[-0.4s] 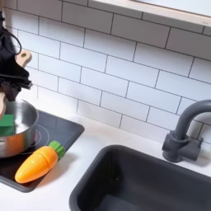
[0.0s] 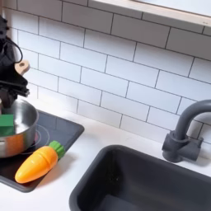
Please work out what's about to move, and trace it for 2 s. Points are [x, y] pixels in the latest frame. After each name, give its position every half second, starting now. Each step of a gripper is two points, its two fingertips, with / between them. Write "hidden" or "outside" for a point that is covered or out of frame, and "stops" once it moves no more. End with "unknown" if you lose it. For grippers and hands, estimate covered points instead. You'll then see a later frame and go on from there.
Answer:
wooden spoon: [5, 94] [3, 101] [4, 108] stops
gripper: [5, 97]/[12, 99] [1, 106]/[8, 109] outside/[10, 117] outside/[17, 115] outside/[12, 116]

